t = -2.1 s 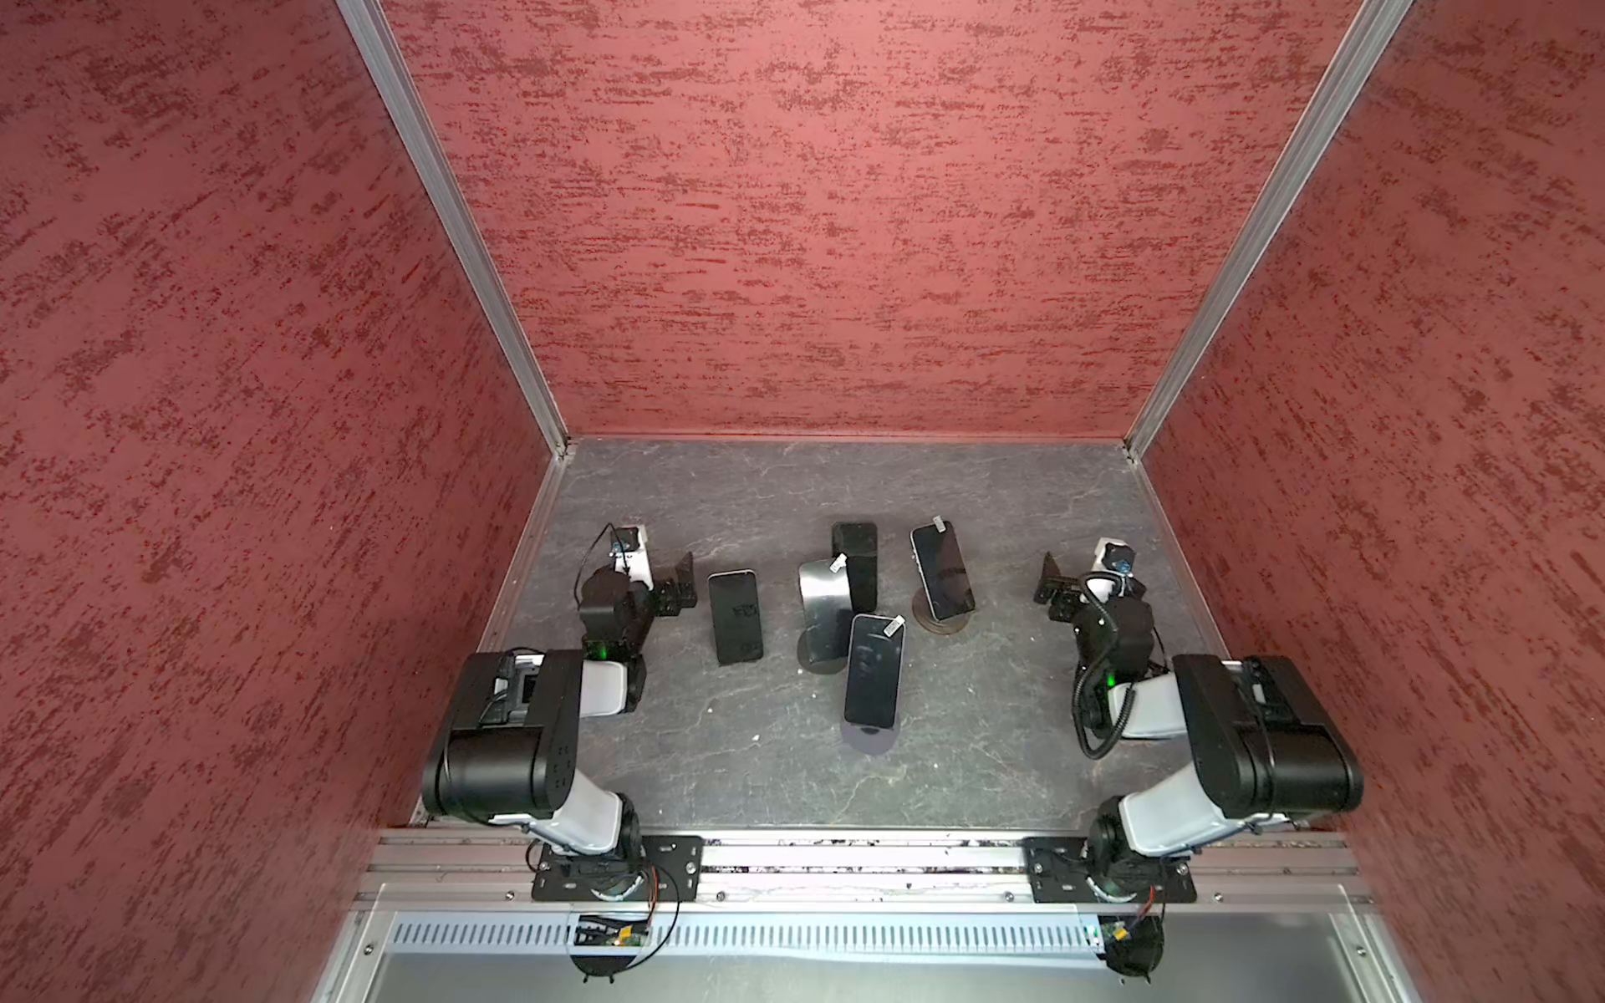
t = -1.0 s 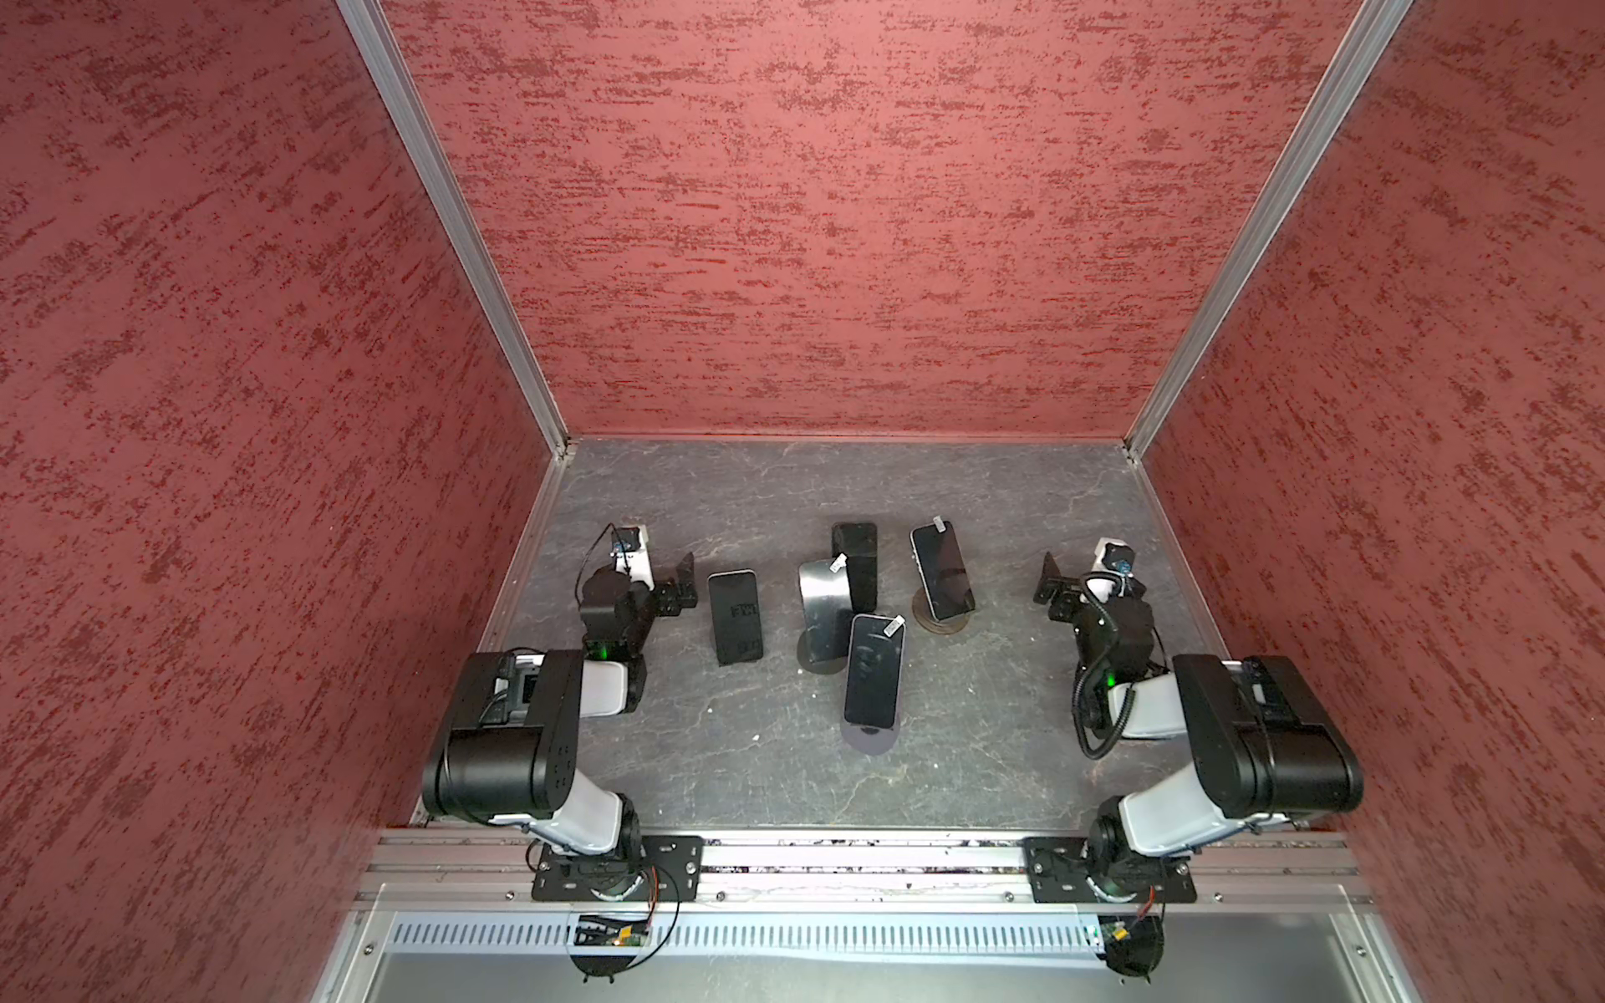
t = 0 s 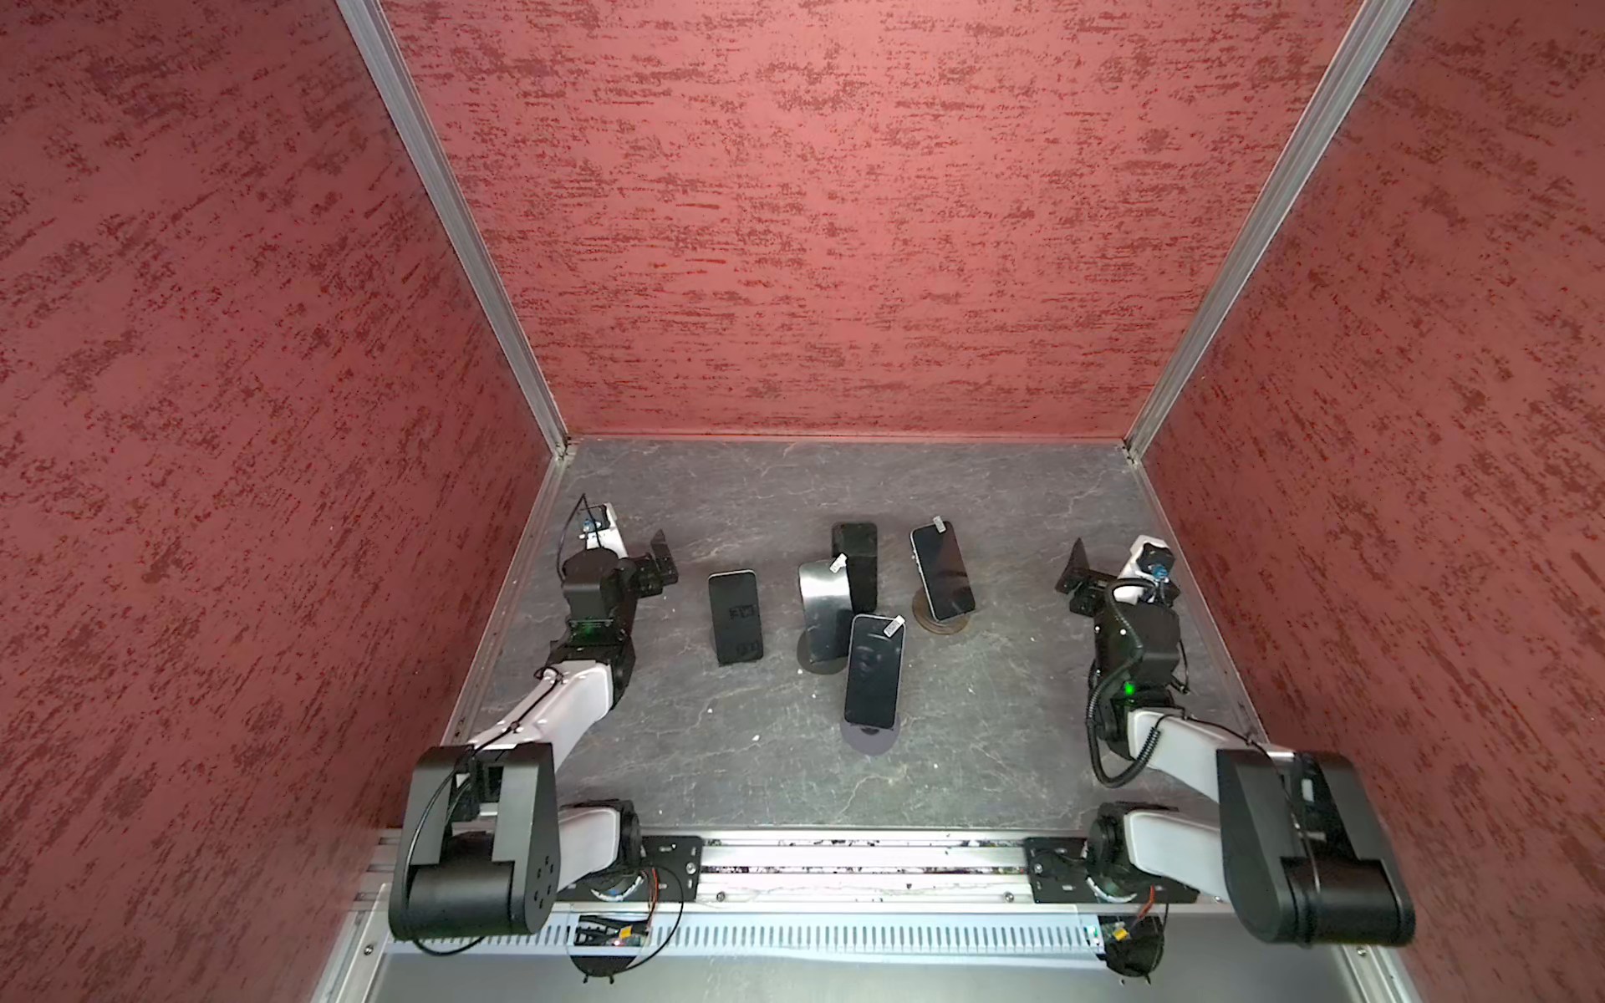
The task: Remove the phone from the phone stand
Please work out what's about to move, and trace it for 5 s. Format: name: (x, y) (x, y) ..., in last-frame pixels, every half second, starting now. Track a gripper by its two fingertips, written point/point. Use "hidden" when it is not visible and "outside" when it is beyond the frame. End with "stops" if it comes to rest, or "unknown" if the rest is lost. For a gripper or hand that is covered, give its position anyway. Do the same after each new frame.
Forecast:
black phone with white tag: (943, 569) (943, 569) (943, 569) (943, 569) (943, 569) (943, 569) (943, 569) (943, 569) (958, 547) (996, 547) (1007, 579)
robot's left gripper: (599, 545)/(660, 534) (640, 554)/(704, 546) (721, 597)/(784, 605) (742, 606)/(803, 619) (747, 605)/(807, 619) stops
robot's right gripper: (1081, 541)/(1146, 559) (1101, 527)/(1161, 560) (1038, 545)/(1096, 569) (962, 565)/(1015, 570) (929, 562)/(982, 551) (920, 578)/(968, 562) (921, 585)/(962, 571) (922, 582)/(959, 570) (937, 557)/(977, 549) (970, 557)/(1013, 555) (995, 588)/(1037, 591)

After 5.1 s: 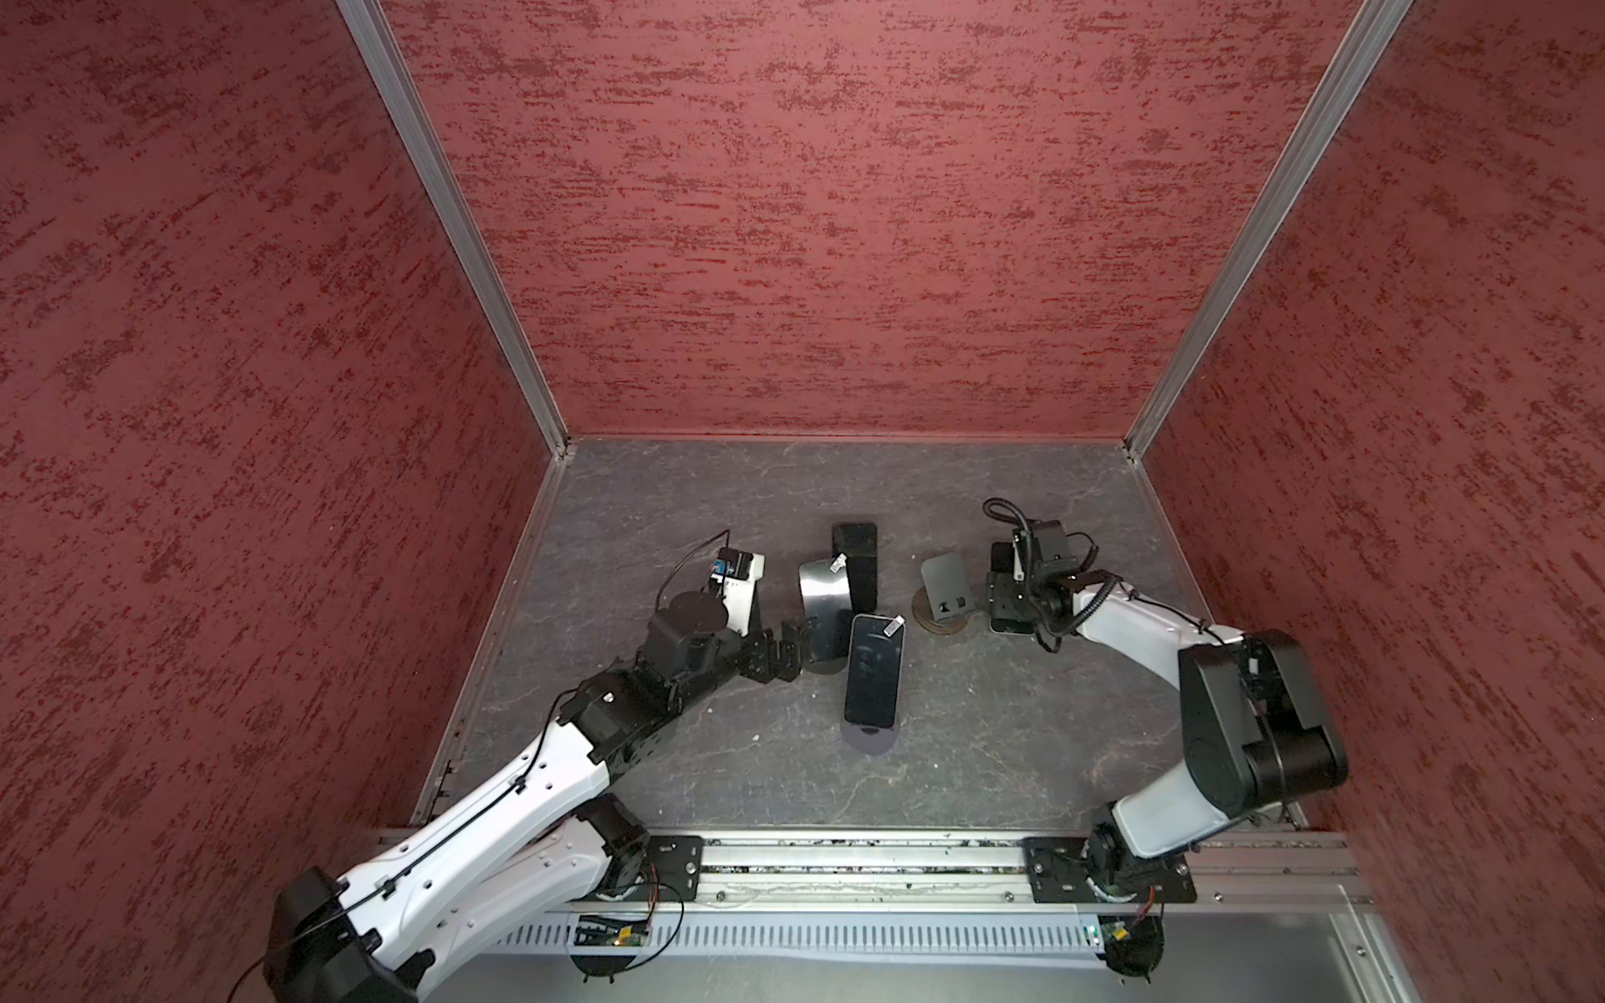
robot's right gripper: (990, 594)/(1032, 597) (977, 594)/(1017, 595) (970, 583)/(1008, 583) (969, 580)/(1008, 580) (969, 582)/(1010, 581) (967, 581)/(1011, 581) (976, 562)/(1024, 565) (963, 561)/(1019, 563) (928, 582)/(984, 580) (916, 600)/(966, 595) (922, 598)/(961, 595)

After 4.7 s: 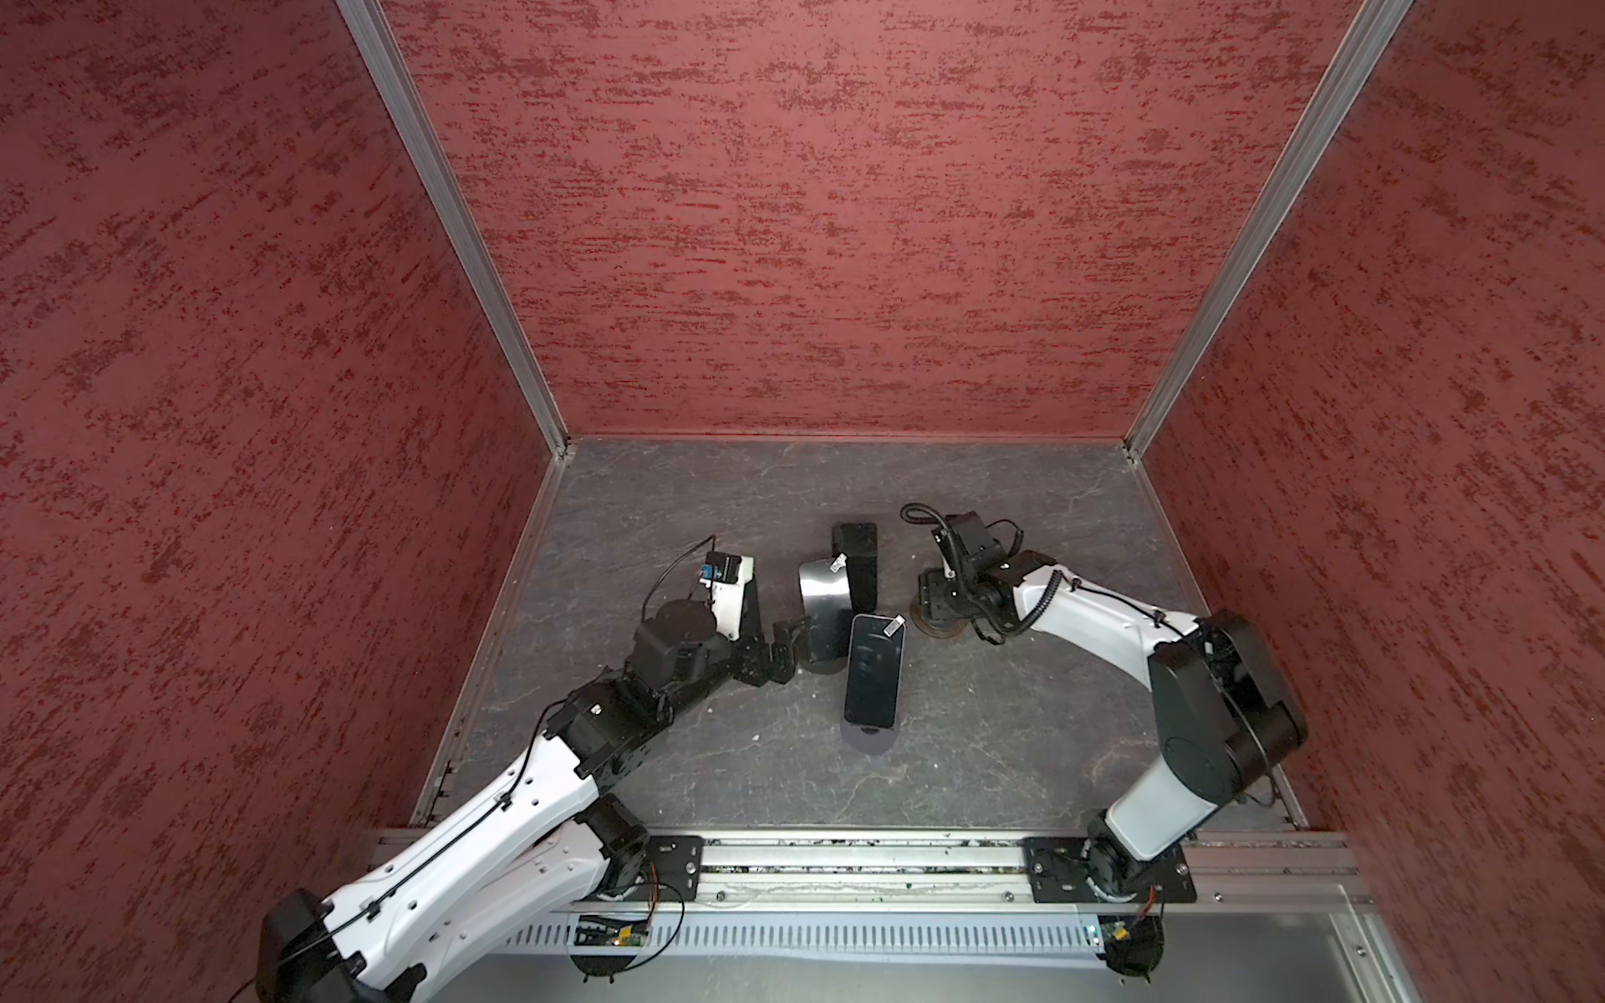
grey phone stand with brown round base: (938, 602) (936, 602) (932, 598) (934, 584) (955, 556) (1000, 517) (1028, 517) (1037, 520) stops
robot's right gripper: (922, 599)/(962, 595) (921, 598)/(960, 594) (915, 600)/(954, 595) (910, 571)/(950, 568) (943, 556)/(983, 557) (990, 504)/(1029, 510) (1017, 514)/(1055, 522) (1027, 517)/(1064, 525) (1024, 514)/(1068, 525) (1036, 494)/(1094, 509) (1024, 504)/(1085, 518)

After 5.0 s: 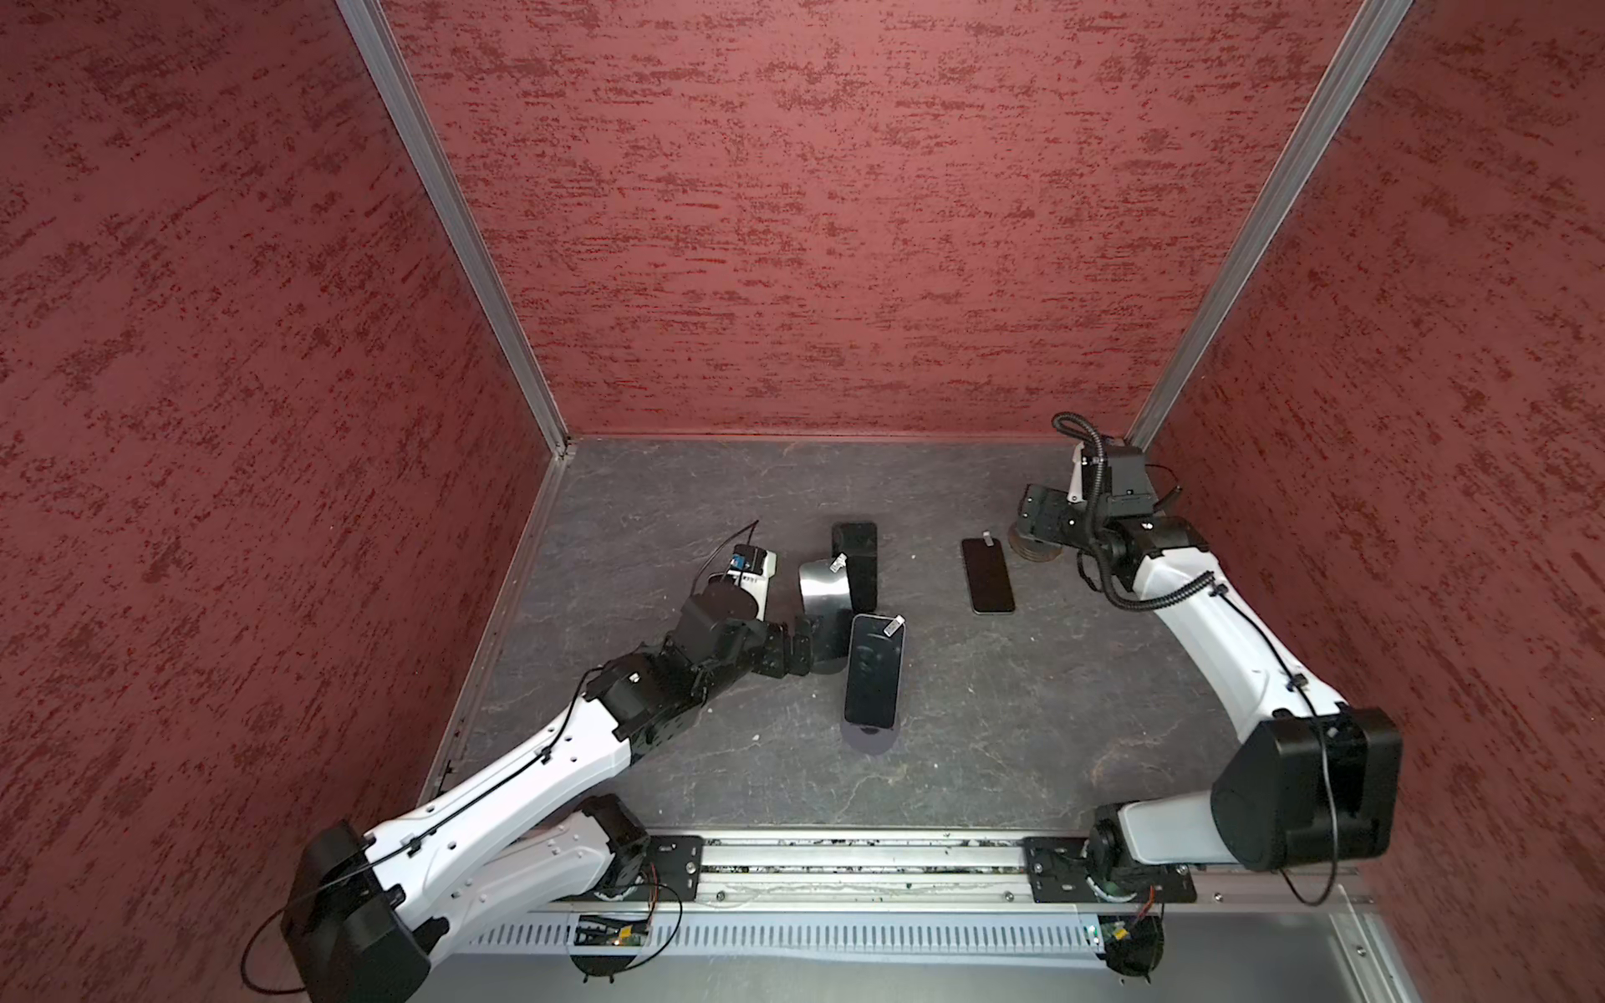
black phone with white tag: (873, 672) (873, 672) (873, 672) (873, 672) (873, 672) (873, 672) (873, 672) (873, 672) (873, 672) (881, 659) (925, 639)
robot's left gripper: (761, 608)/(822, 622) (753, 616)/(814, 629) (753, 632)/(812, 648) (752, 633)/(810, 650) (748, 639)/(806, 657) (744, 637)/(802, 657) (746, 637)/(802, 659) (744, 640)/(800, 663) (742, 639)/(798, 662) (745, 640)/(801, 662) (757, 637)/(813, 659)
robot's right gripper: (1024, 504)/(1085, 518) (967, 534)/(1029, 538) (917, 586)/(980, 583) (883, 632)/(948, 624) (845, 663)/(911, 653) (847, 654)/(915, 654) (843, 659)/(908, 663) (843, 658)/(897, 663) (846, 659)/(895, 664) (850, 646)/(900, 649) (909, 620)/(960, 627)

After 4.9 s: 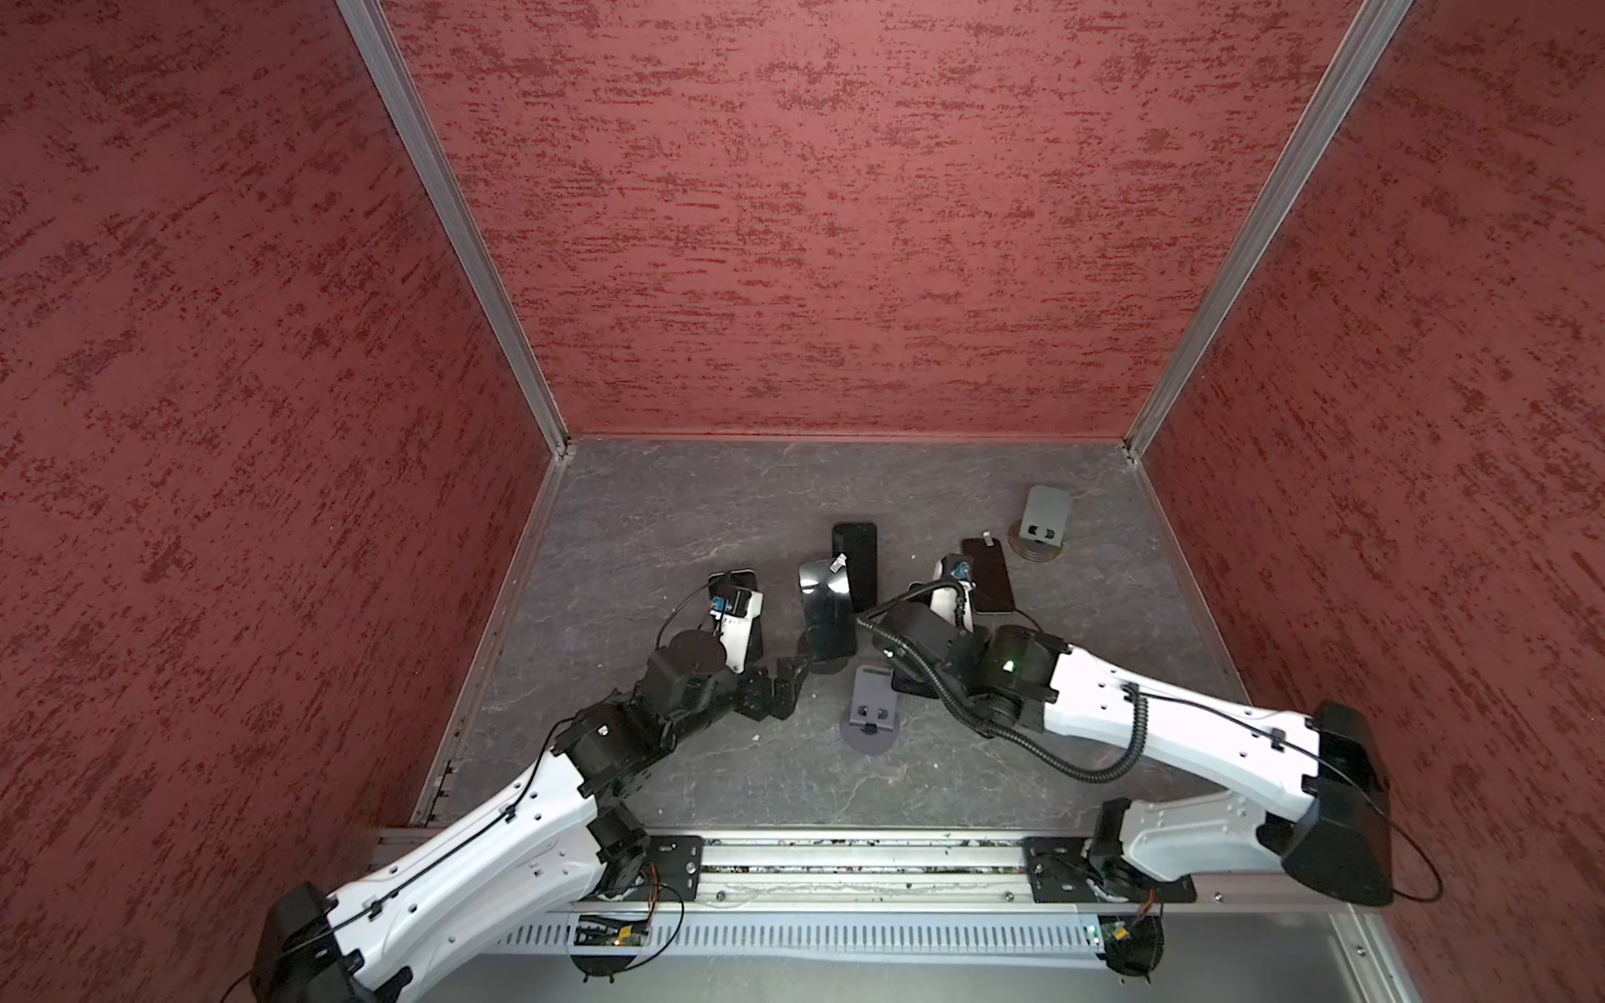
black phone with white tag: (920, 642) (943, 627) (960, 616) (953, 610) (944, 602) (936, 594) stops
robot's left gripper: (754, 639)/(810, 661) (766, 627)/(823, 647) (781, 621)/(835, 642) stops
robot's right gripper: (897, 625)/(948, 632) (938, 609)/(987, 614) (939, 604)/(984, 604) (926, 601)/(968, 598) (915, 592)/(956, 589) (914, 589)/(954, 586) (913, 579)/(953, 578) stops

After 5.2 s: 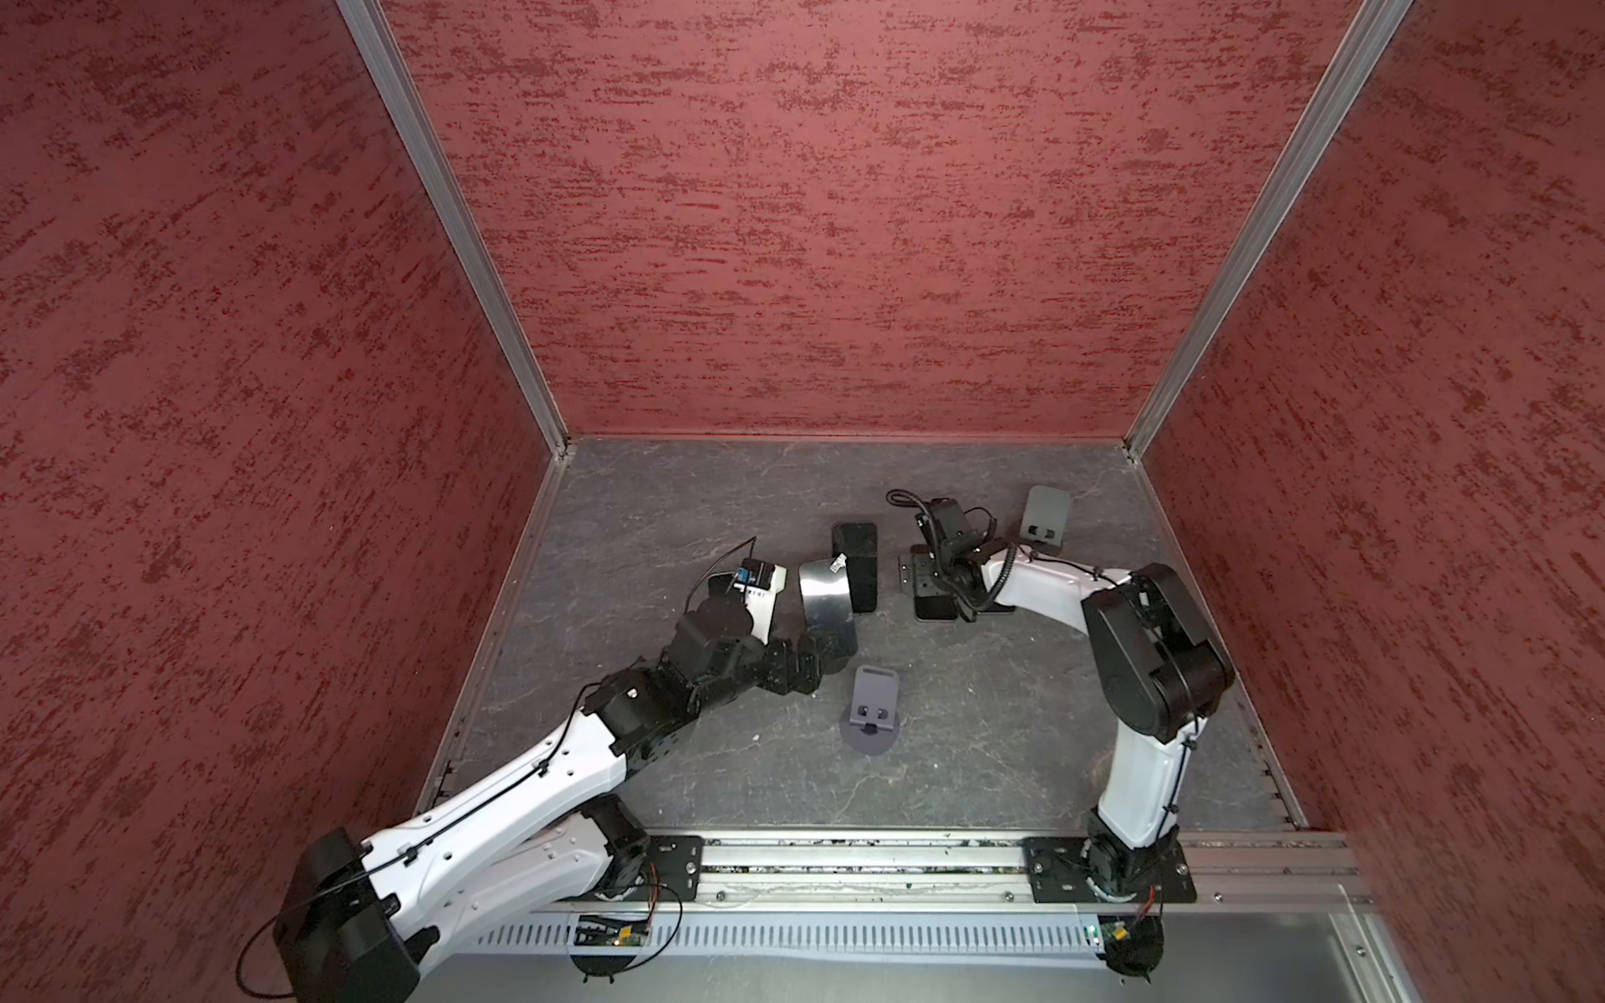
purple-grey phone stand with round base: (870, 710) (870, 710) (870, 710) (870, 710) (870, 710) (870, 710) (870, 710) (875, 710) (894, 704) (944, 682) (986, 652)
robot's left gripper: (779, 622)/(835, 640) (773, 625)/(830, 642) (765, 623)/(823, 639) (755, 627)/(813, 643) (751, 631)/(809, 647) stops
robot's right gripper: (910, 574)/(963, 569) (911, 555)/(968, 553) (901, 591)/(960, 585) (874, 641)/(935, 627) (849, 668)/(911, 654) (840, 681)/(904, 674) (846, 686)/(901, 683) (855, 687)/(896, 685) (869, 689)/(908, 687) (927, 666)/(966, 671) (975, 628)/(1014, 637)

